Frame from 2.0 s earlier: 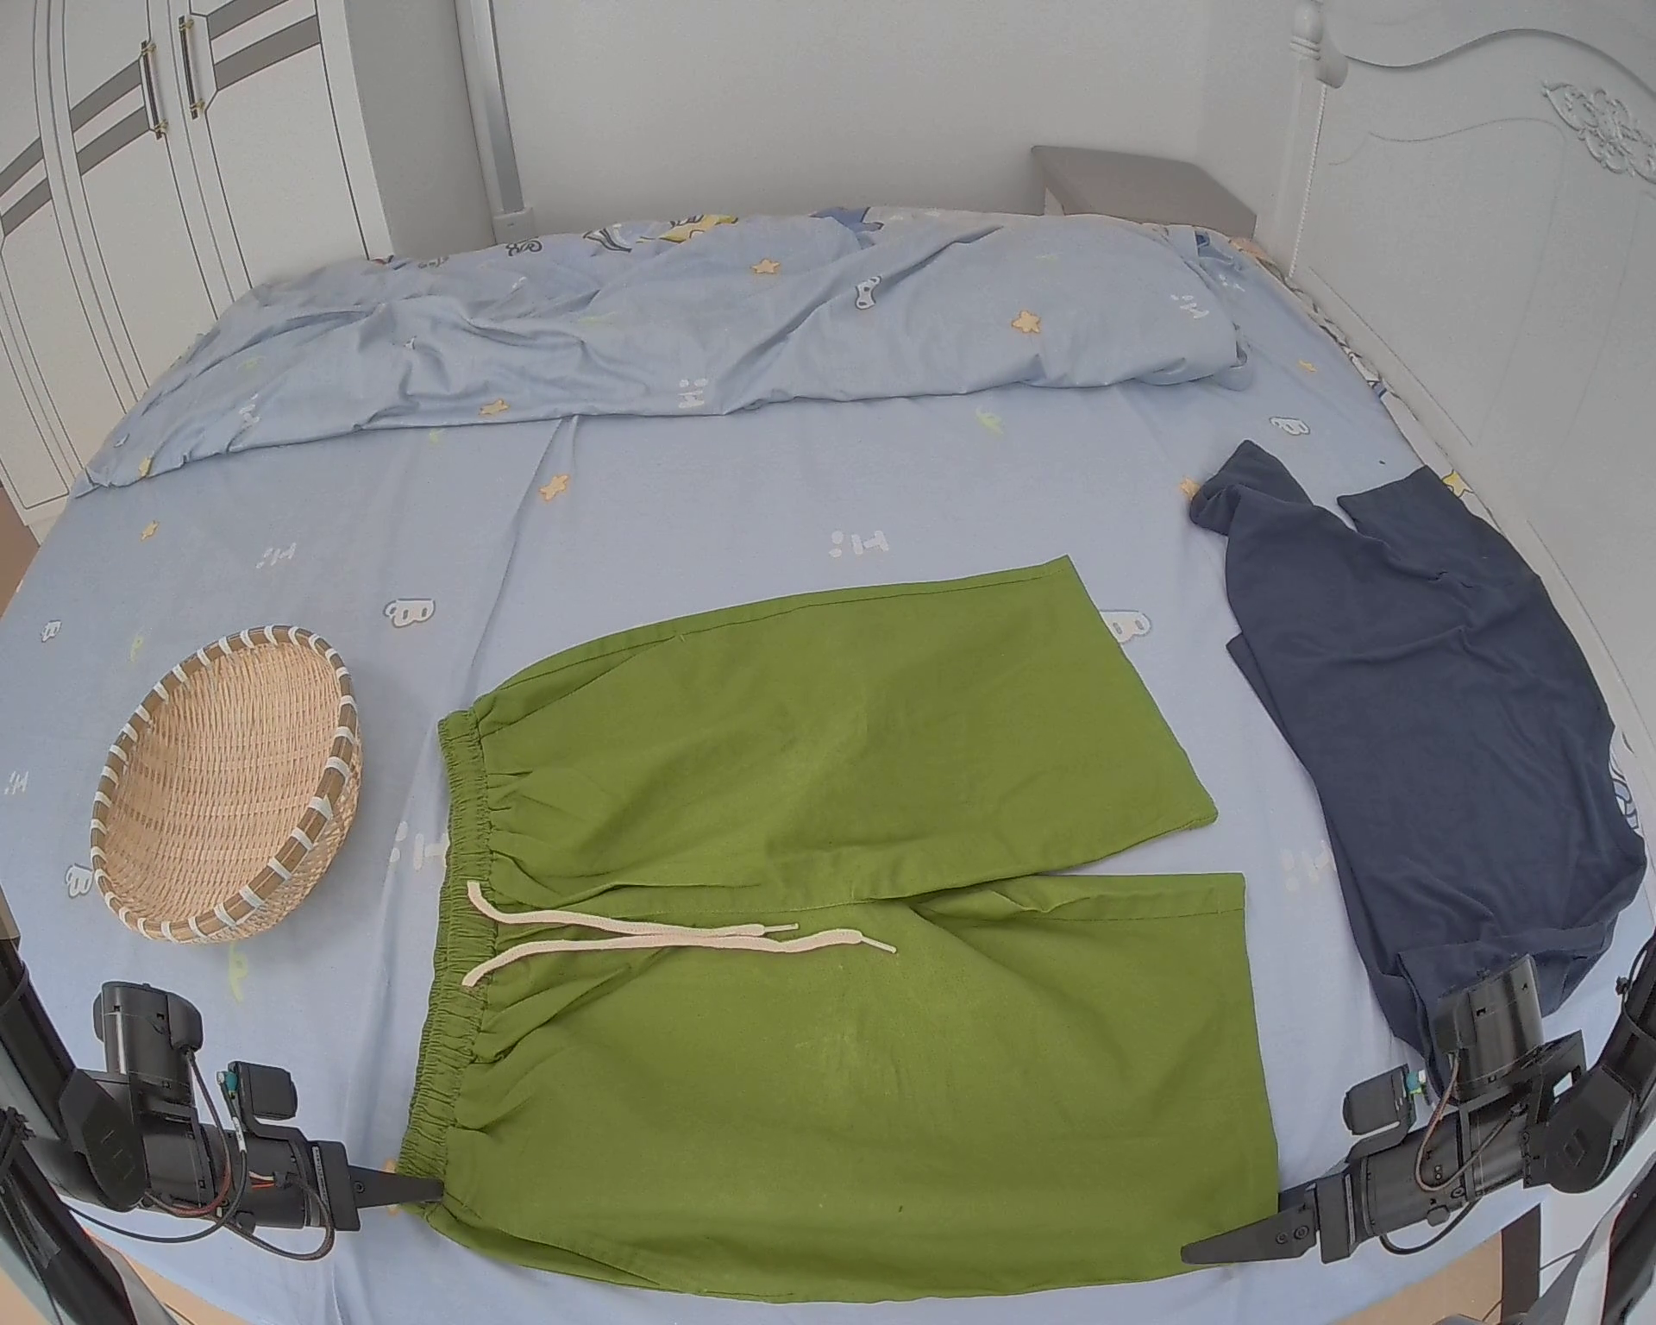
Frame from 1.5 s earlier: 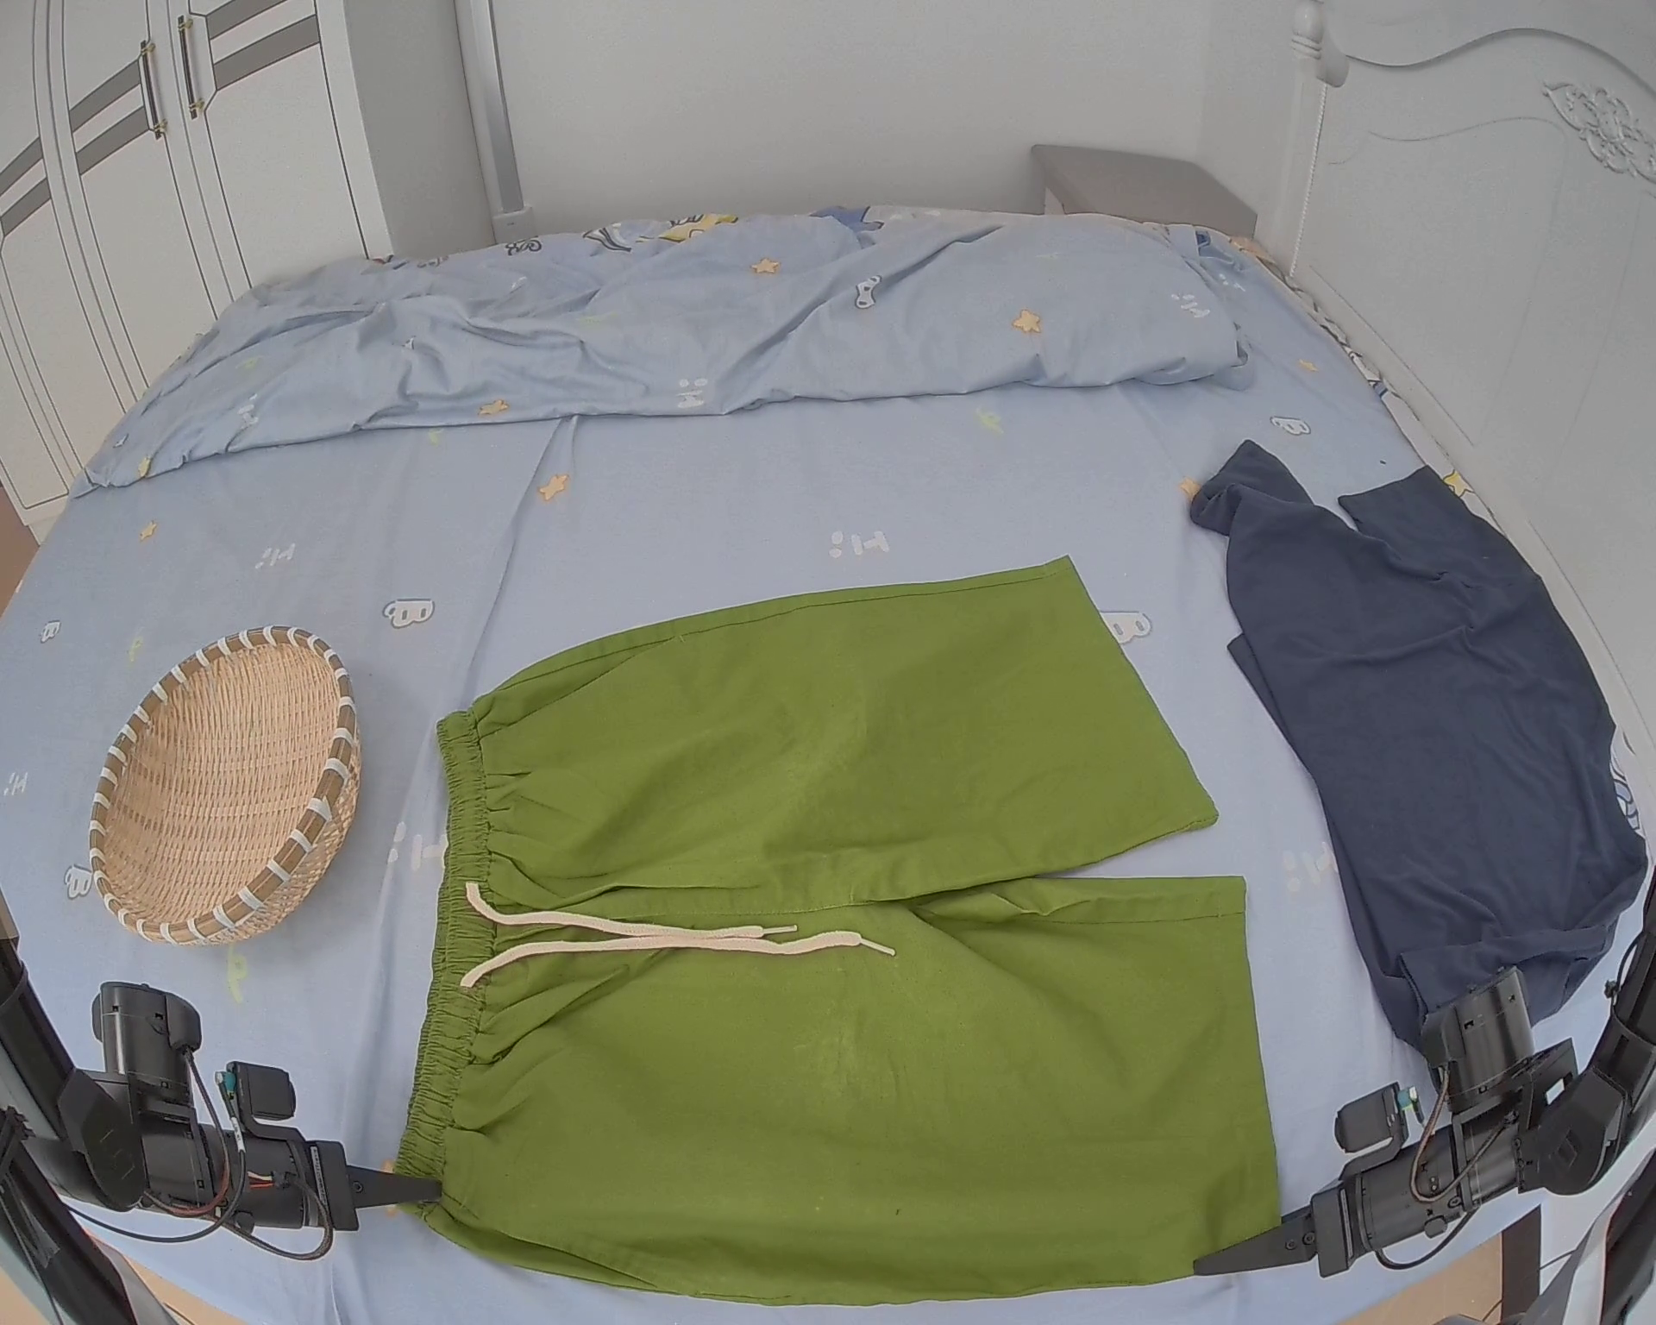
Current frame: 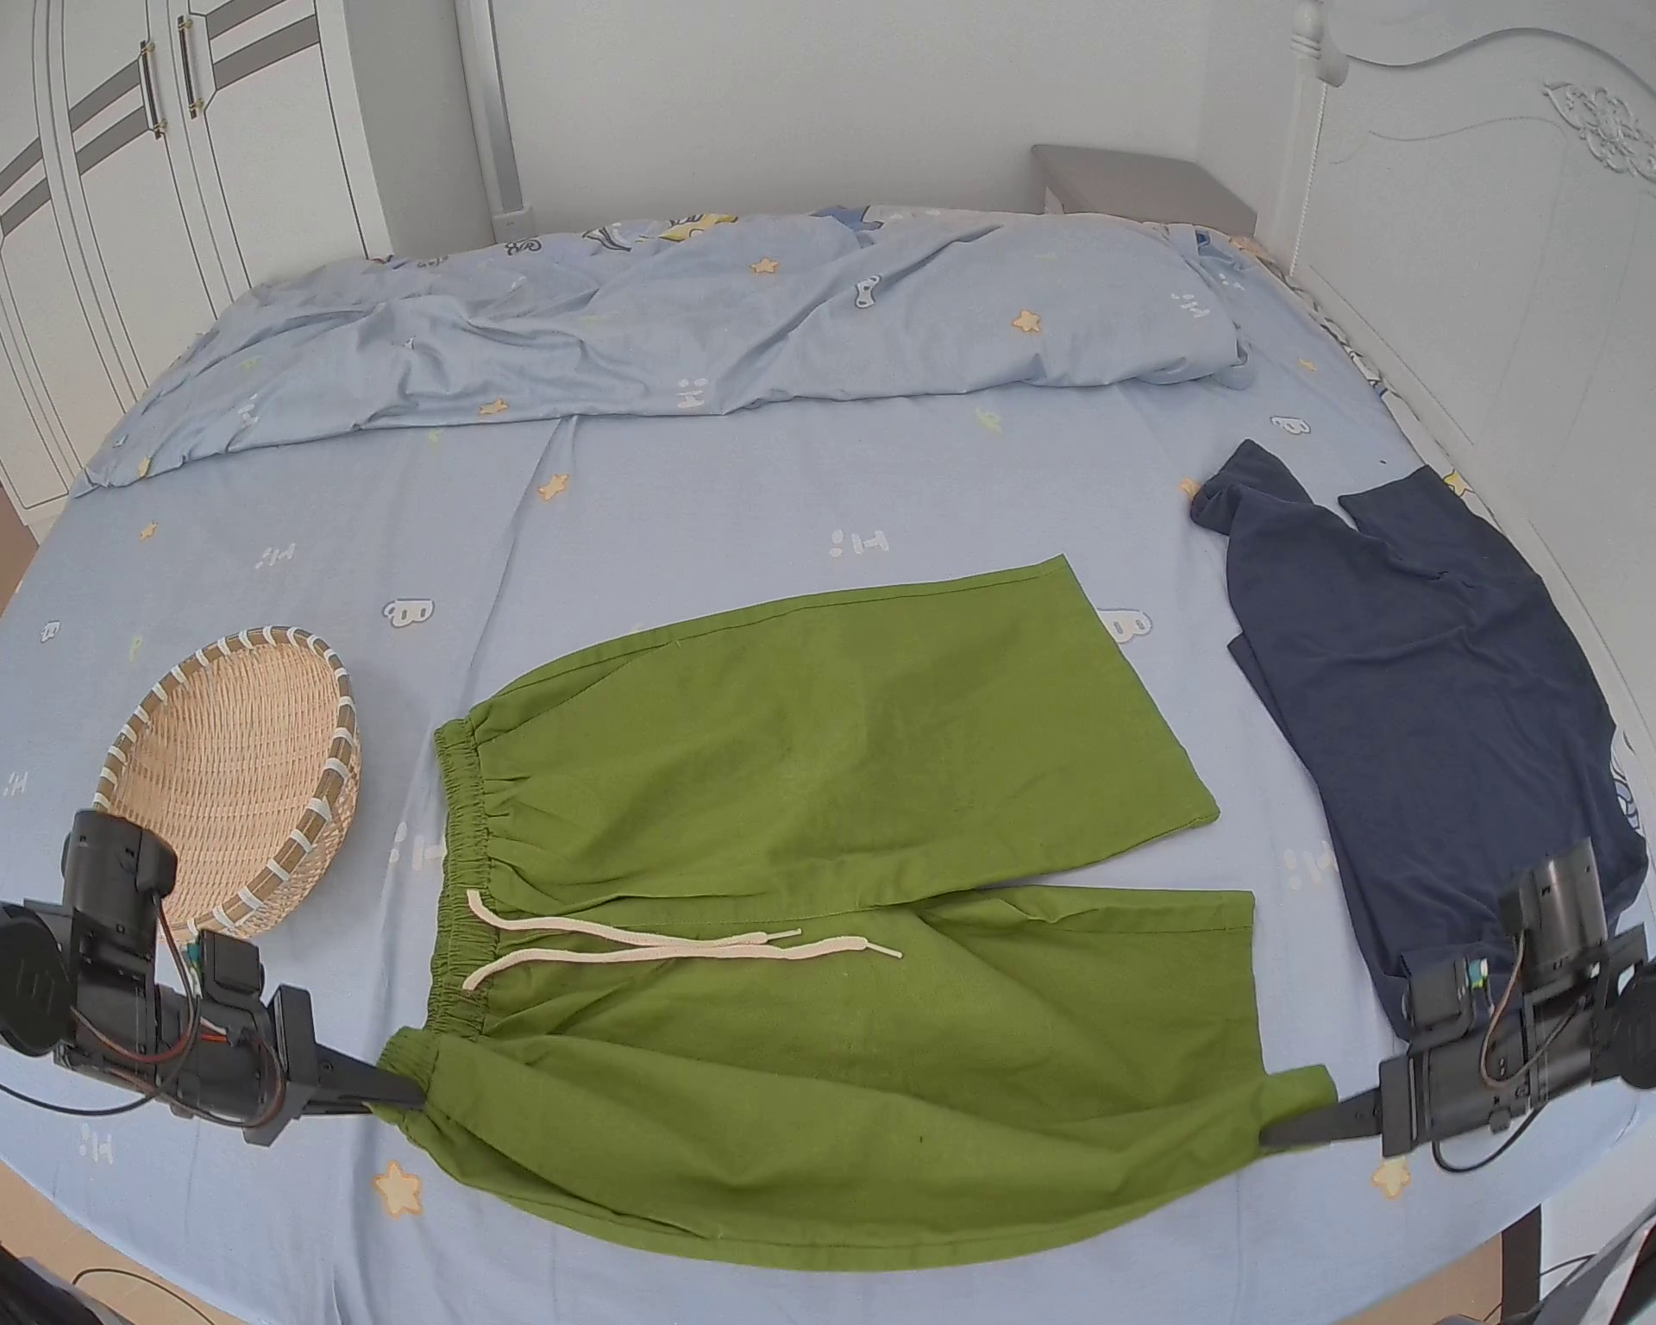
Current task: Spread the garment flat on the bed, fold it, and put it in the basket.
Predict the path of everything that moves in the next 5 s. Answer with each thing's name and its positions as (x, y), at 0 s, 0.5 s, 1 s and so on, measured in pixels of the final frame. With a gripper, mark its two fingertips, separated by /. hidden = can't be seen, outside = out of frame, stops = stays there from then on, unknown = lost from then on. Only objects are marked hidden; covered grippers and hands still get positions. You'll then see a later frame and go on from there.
green shorts: (841, 937) (846, 860) (852, 784) (847, 752) (835, 751) (828, 756) (828, 763) (824, 762) (817, 760) stops
robot's left gripper: (404, 1093)/(411, 1087) (379, 888)/(386, 878) (402, 748)/(408, 736) (392, 707)/(398, 696) (400, 711)/(407, 701) (402, 728)/(414, 707) (391, 759)/(448, 662) (448, 785)/(513, 687) (532, 724)/(602, 633) (520, 606)/(572, 506) (507, 657)/(555, 546)
robot's right gripper: (1256, 1144)/(1261, 1142) (1294, 820)/(1298, 821) (1250, 575)/(1255, 580) (1178, 517)/(1183, 521) (1150, 530)/(1155, 533) (1131, 566)/(1143, 572) (1095, 562)/(1159, 595) (1129, 653)/(1192, 685) (1191, 655)/(1244, 679) (1213, 632)/(1262, 654) (1217, 624)/(1266, 646)

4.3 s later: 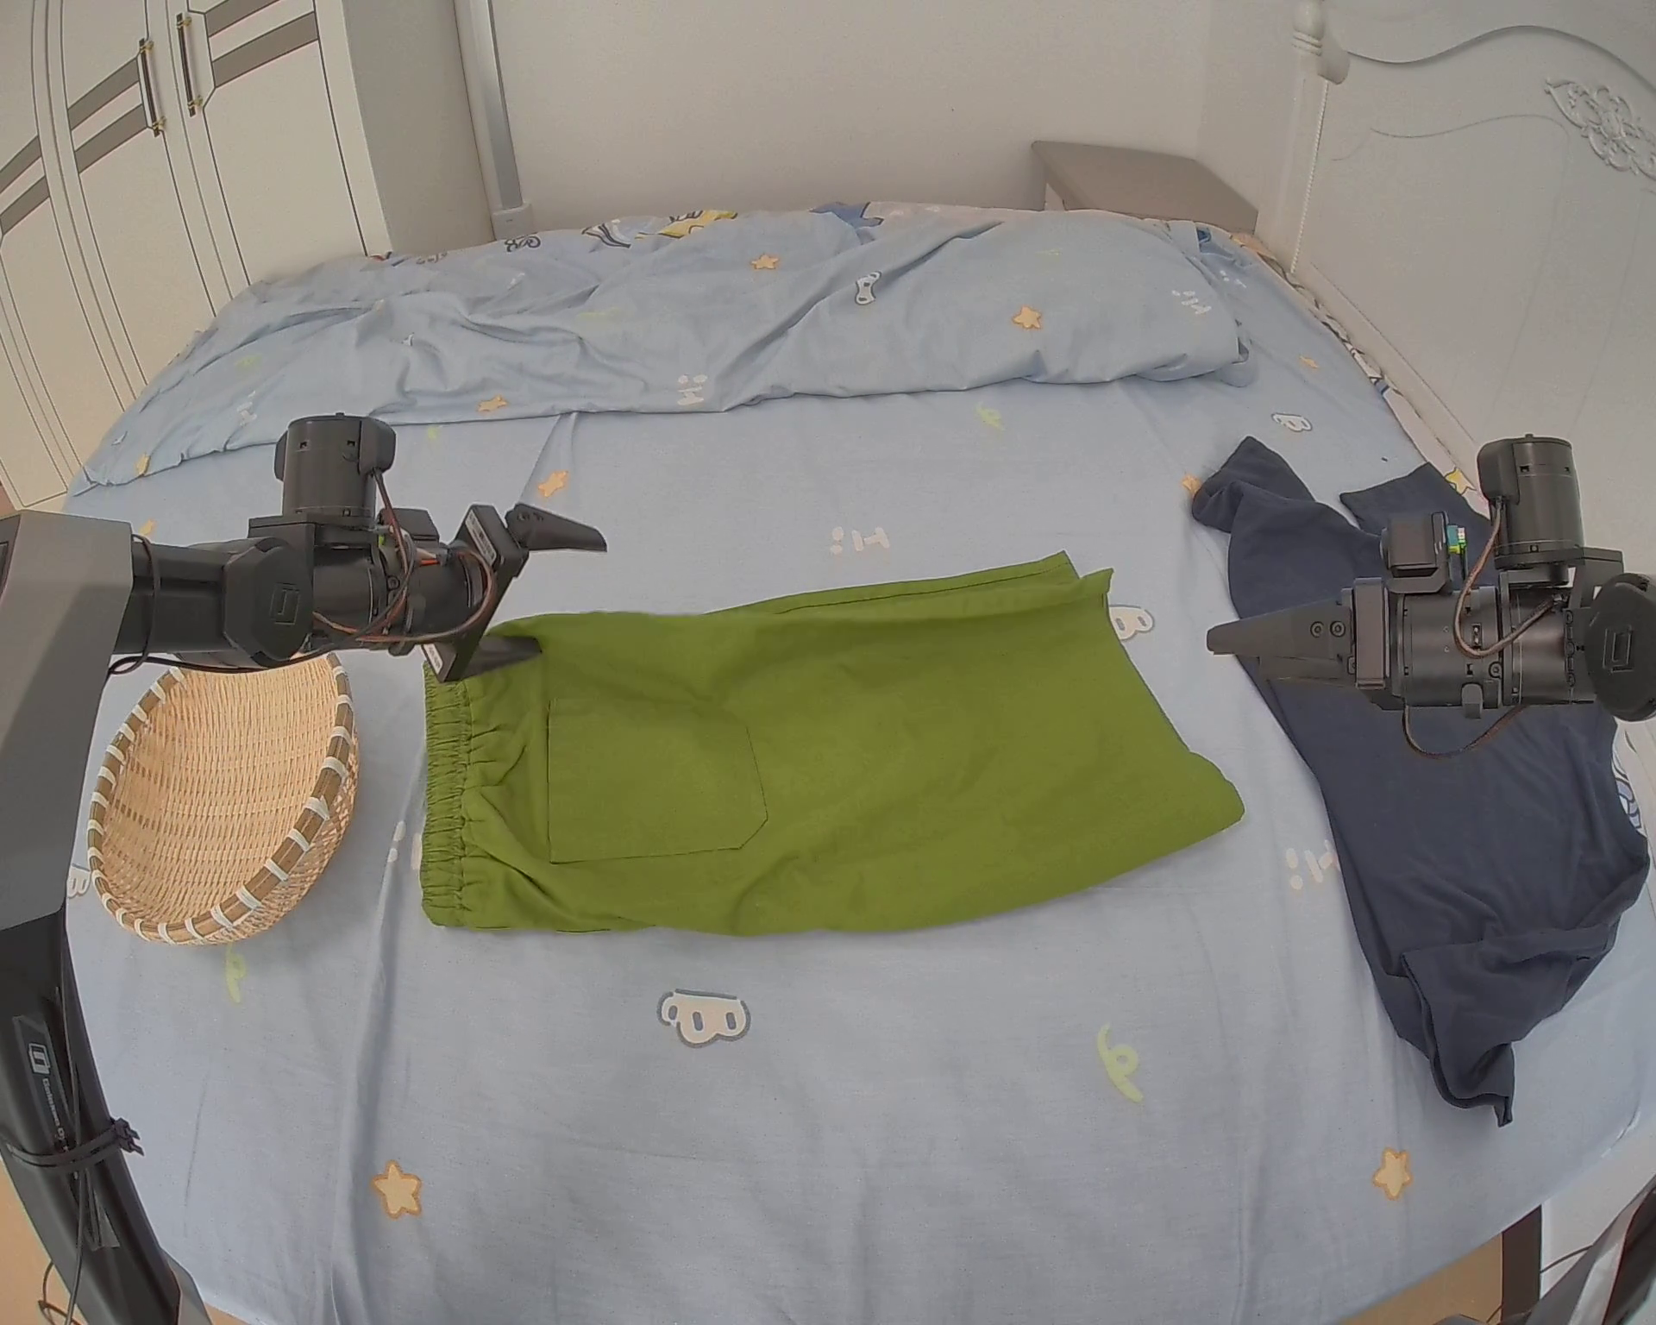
robot's left gripper: (529, 636)/(588, 538) (515, 626)/(566, 522) (453, 758)/(505, 671) (405, 817)/(459, 749) (433, 849)/(494, 795) (459, 834)/(517, 781) (488, 803)/(499, 791) (481, 782)/(489, 772) (471, 759)/(479, 748) stops
robot's right gripper: (1204, 645)/(1255, 668) (1216, 626)/(1266, 648) (1220, 620)/(1266, 644) (1220, 628)/(1264, 650) (1220, 626)/(1264, 649) (1220, 626)/(1264, 649) (1223, 622)/(1267, 645) (1203, 622)/(1252, 648) (1132, 689)/(1185, 715) (1110, 735)/(1164, 759) (1077, 761)/(1129, 781)

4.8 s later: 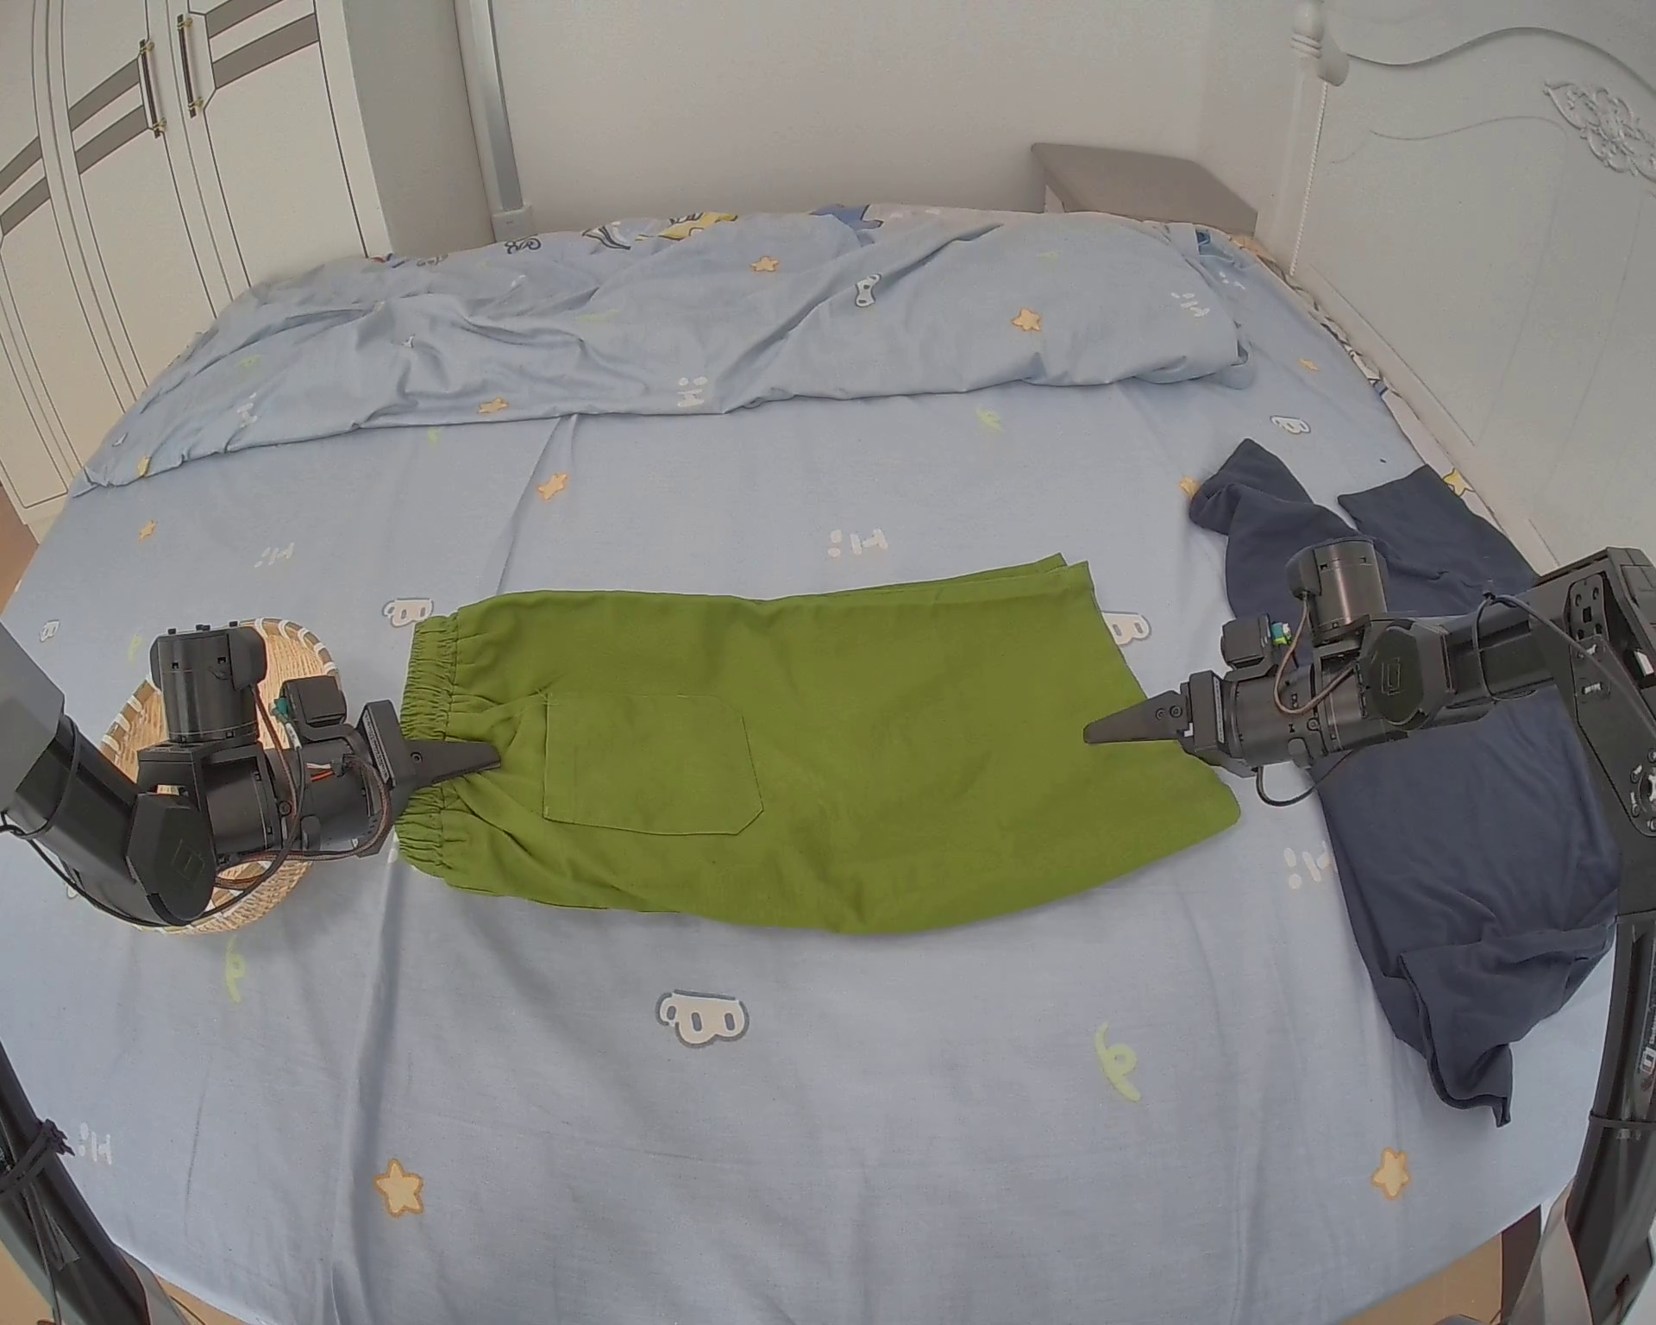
green shorts: (800, 745) (800, 746) (802, 747) (815, 758) (828, 823) (849, 985) (850, 1078) (811, 1090) (761, 1081) (709, 1070) (678, 1062)
robot's left gripper: (476, 757)/(484, 746) (476, 757)/(483, 746) (473, 757)/(481, 746) (474, 792)/(482, 780) (465, 834)/(474, 823) (447, 985)/(457, 977) (441, 1109)/(453, 1106) (411, 1089)/(423, 1086) (271, 1012)/(285, 1010) (211, 938)/(227, 938) (352, 918)/(373, 922)
robot's right gripper: (1077, 758)/(1133, 779) (1092, 757)/(1136, 775) (1119, 766)/(1124, 768) (1154, 741)/(1159, 743) (1192, 807)/(1197, 809) (1231, 1018)/(1236, 1019) (1245, 1115)/(1250, 1114) (1225, 1090)/(1274, 1076) (1265, 928)/(1309, 929) (1292, 873)/(1333, 876) (1295, 868)/(1336, 872)

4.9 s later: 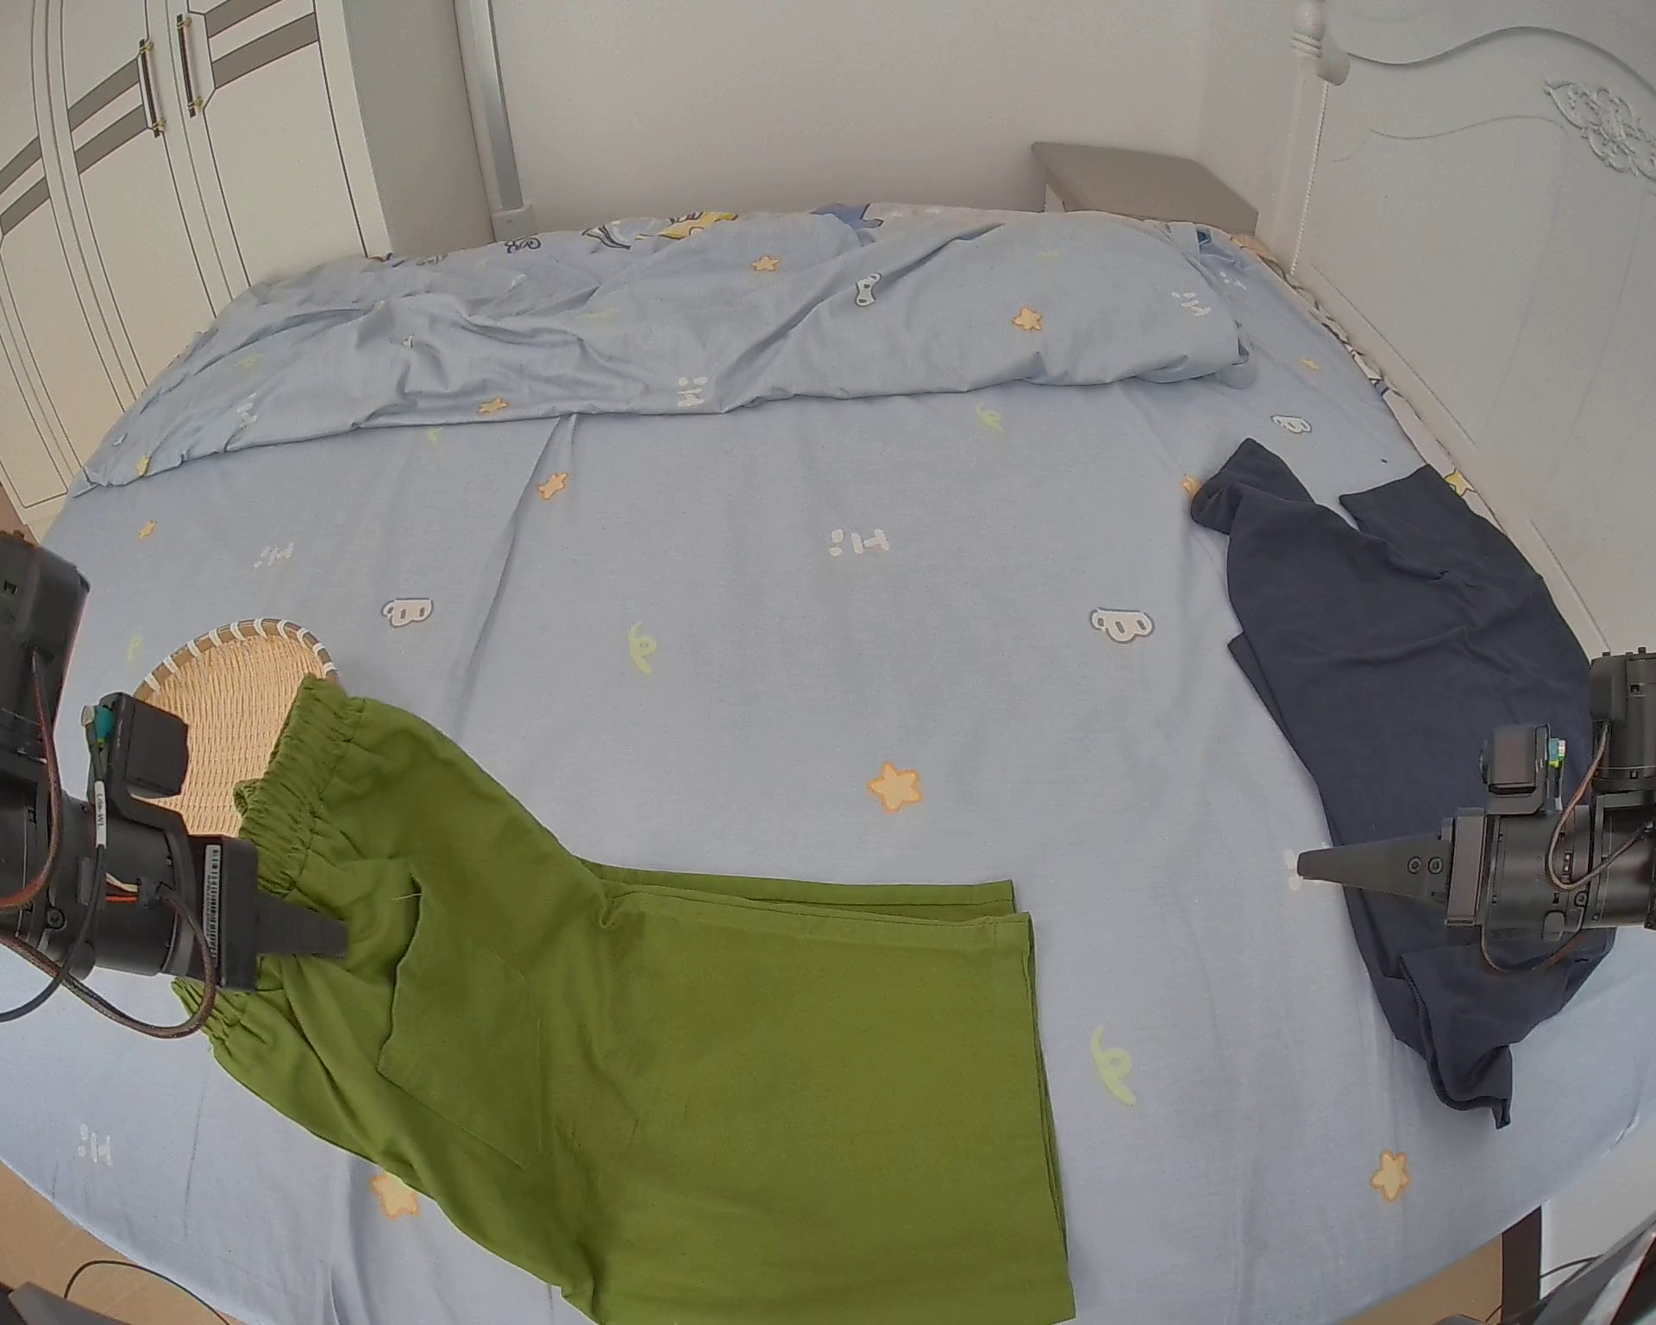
green shorts: (668, 1061) (721, 1068) (775, 1074) (801, 1083) (809, 1095) (810, 1097) (810, 1097) (812, 1095) (794, 1077) (722, 1030) (678, 981)
robot's left gripper: (315, 918)/(334, 920) (569, 950)/(598, 958) (746, 1015)/(779, 1023) (830, 987)/(1036, 997) (804, 967)/(979, 922) (552, 1035)/(620, 1018) (580, 1088)/(642, 1070) (657, 1103)/(722, 1070) (665, 1058)/(671, 1054) (618, 987)/(625, 982) (580, 920)/(588, 916)

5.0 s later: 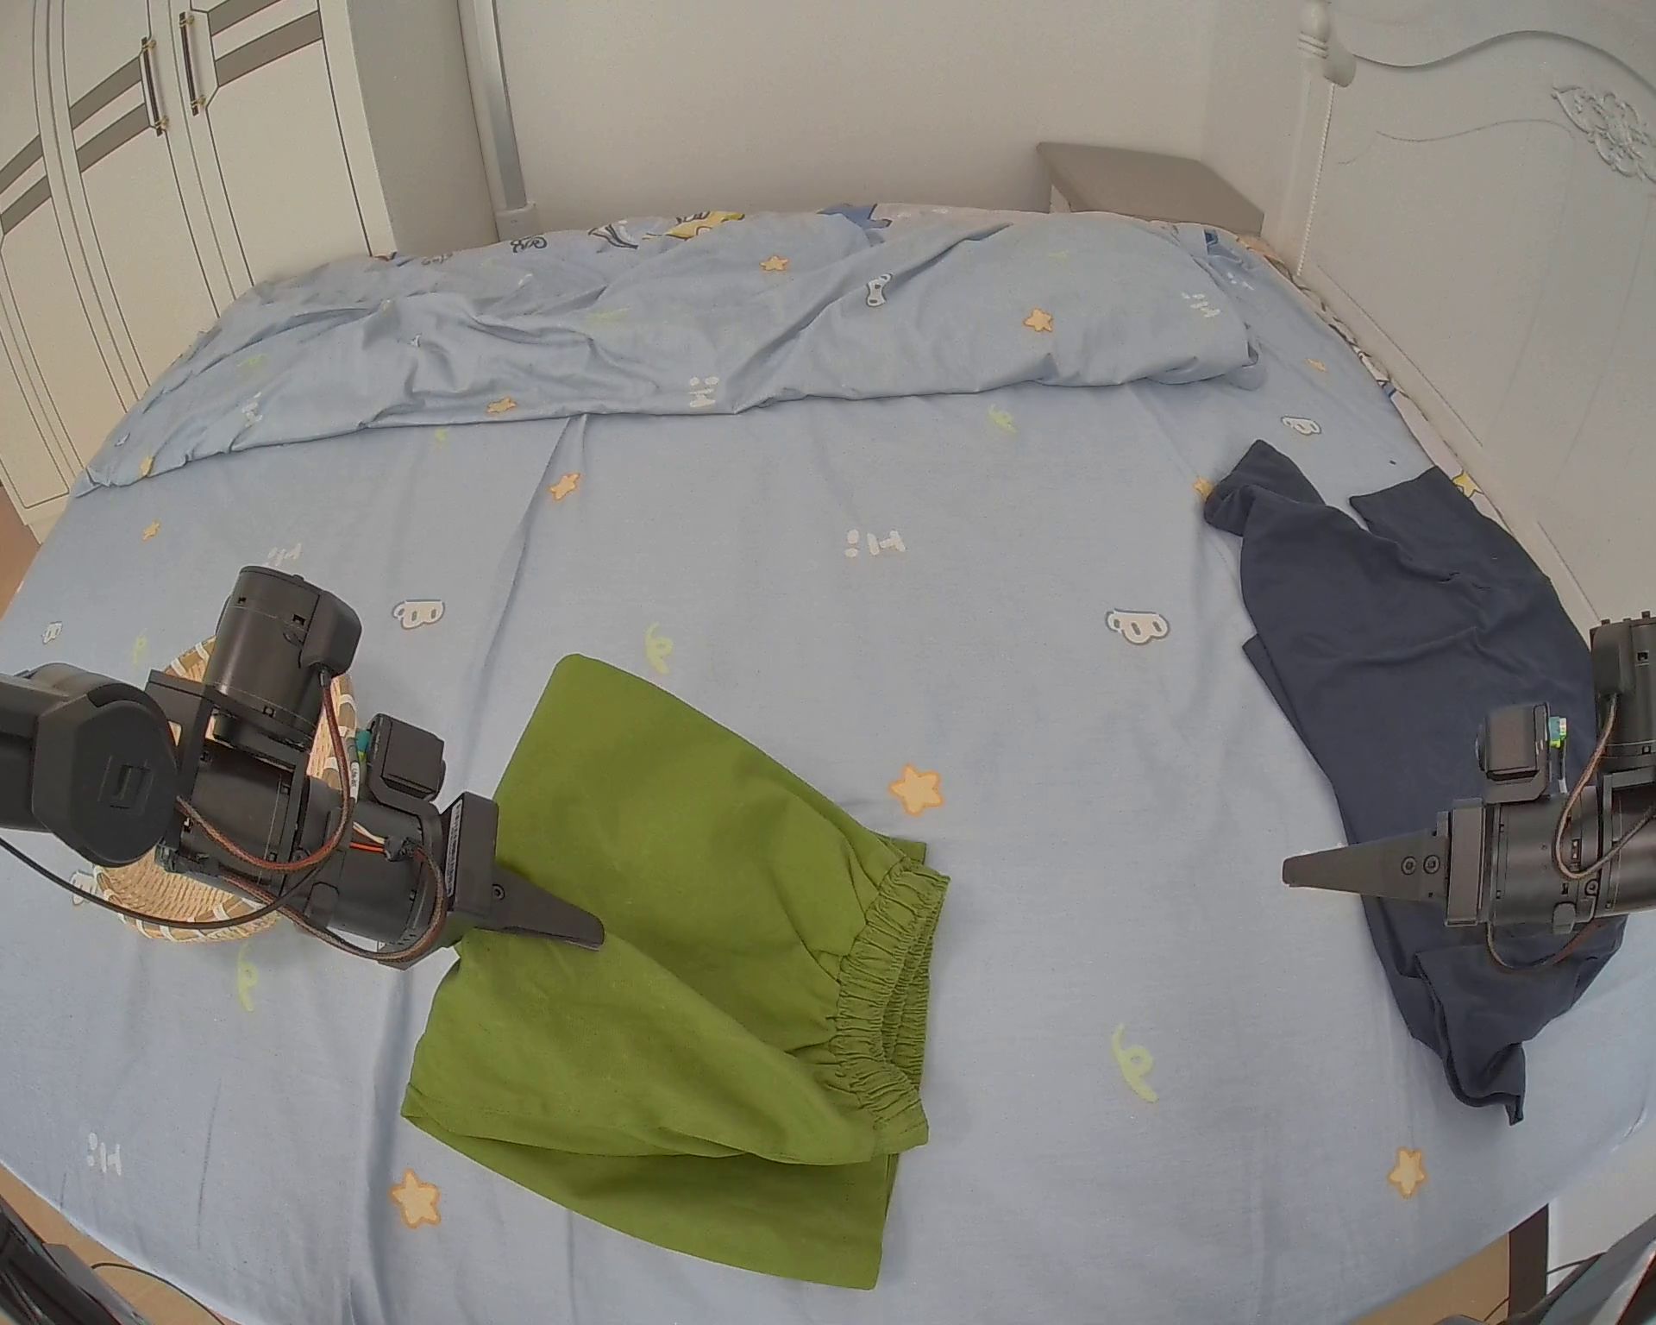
green shorts: (678, 981) (689, 988) (690, 951) (684, 885) (588, 733) (510, 663) (440, 699) (441, 784) (436, 797) stops
woven wicker basket: (225, 779) (308, 790) (360, 801) (392, 813) (398, 815) (397, 814) (393, 806) (391, 805) (393, 816) stops
robot's left gripper: (580, 920)/(588, 916) (589, 932)/(598, 928) (610, 923)/(619, 920) (642, 787)/(651, 785) (545, 629)/(554, 628) (393, 506)/(401, 505) (341, 582)/(348, 579) (306, 750)/(313, 746) (343, 842)/(350, 837) (282, 855)/(361, 803) (161, 795)/(257, 746)
robot's right gripper: (1280, 875)/(1329, 873) (1281, 872)/(1330, 870) (1285, 870)/(1332, 866) (1294, 865)/(1339, 858) (1295, 866)/(1340, 858) (1301, 858)/(1345, 850) (1314, 851)/(1355, 841) (1312, 862)/(1351, 848) (1305, 875)/(1344, 857) stops

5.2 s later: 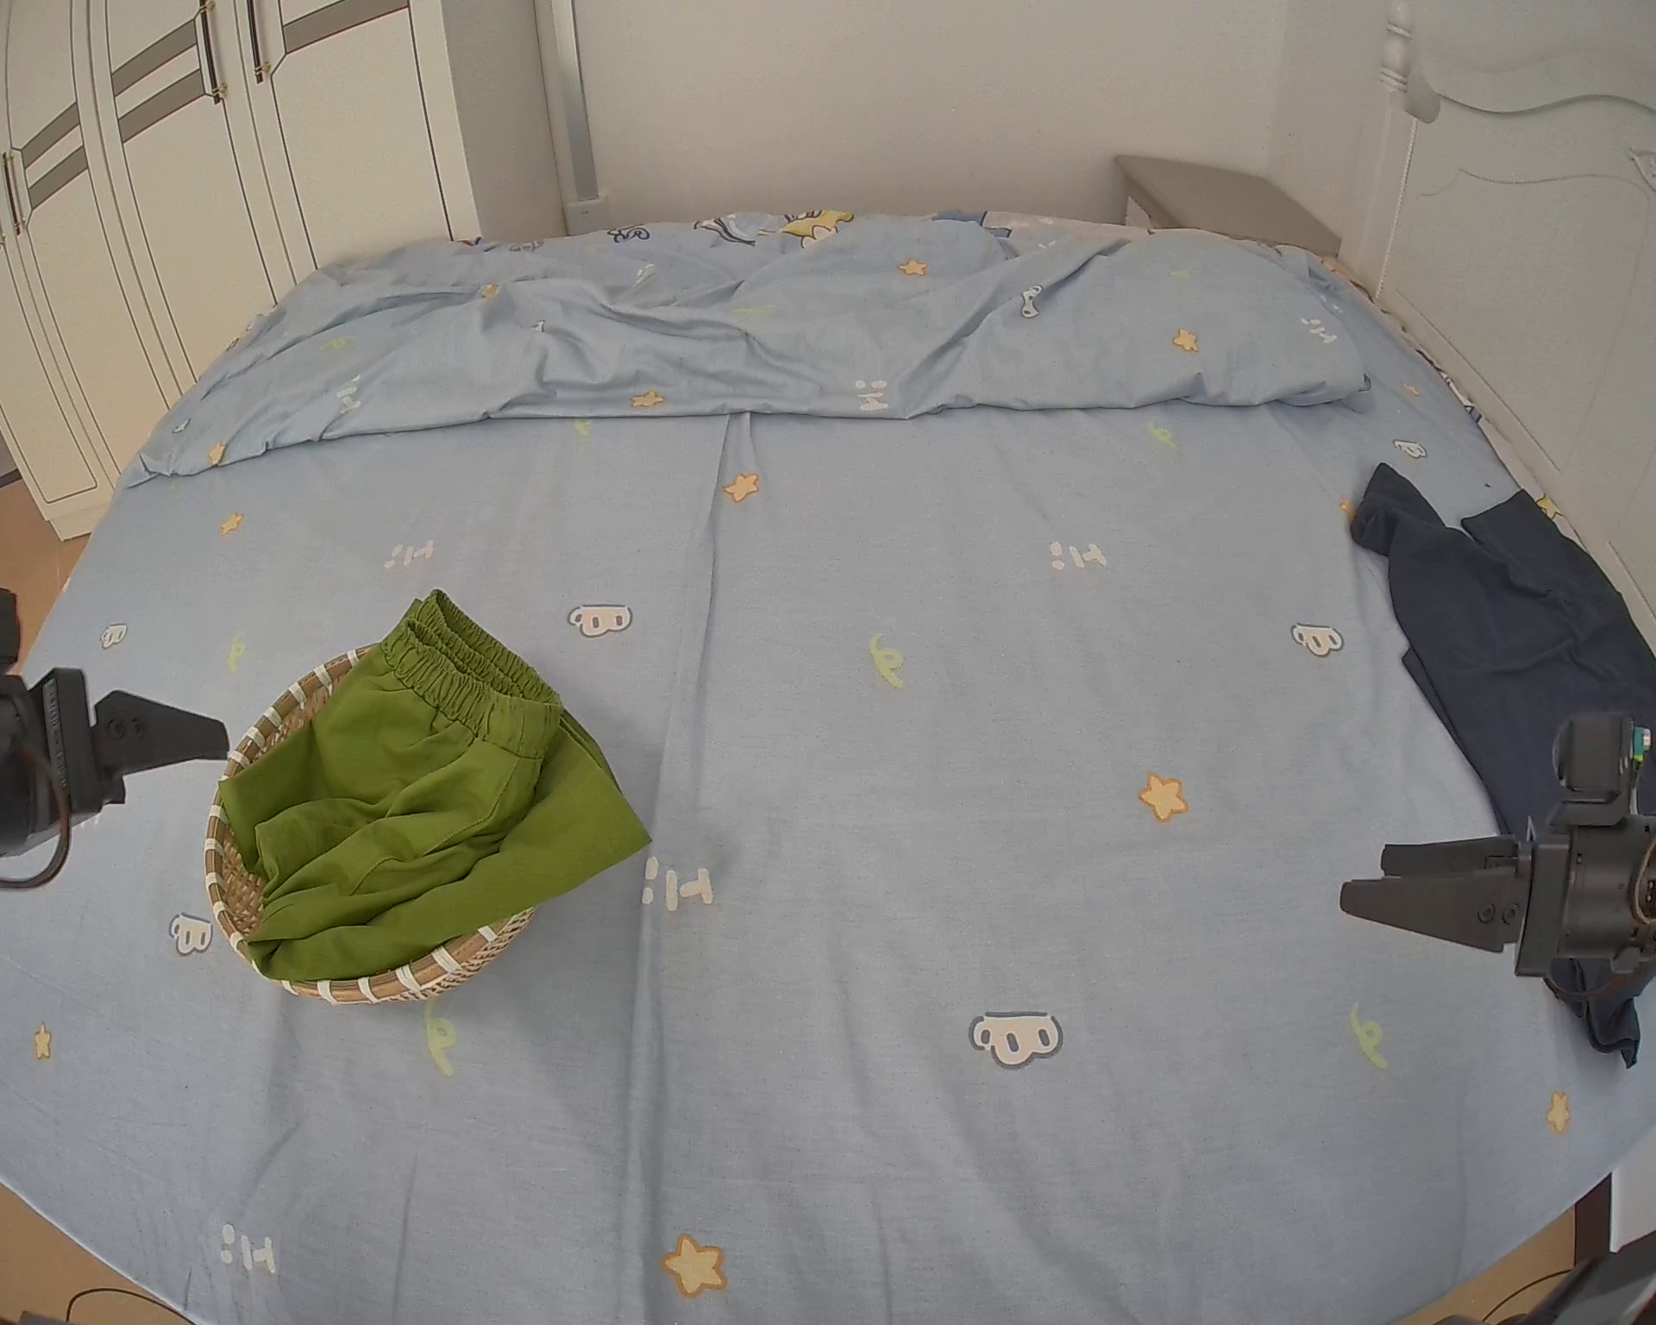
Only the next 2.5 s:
robot's left gripper: (121, 772)/(216, 724) outside/(48, 1008) (69, 1138)/(165, 1204) (63, 1102)/(175, 1163) stops
robot's right gripper: (1336, 899)/(1375, 862) (1492, 1135)/(1511, 1014) (1504, 1218)/(1568, 1094) (1552, 1104)/(1634, 1046) (1550, 1118)/(1640, 1051) (1560, 1108)/(1647, 1048)

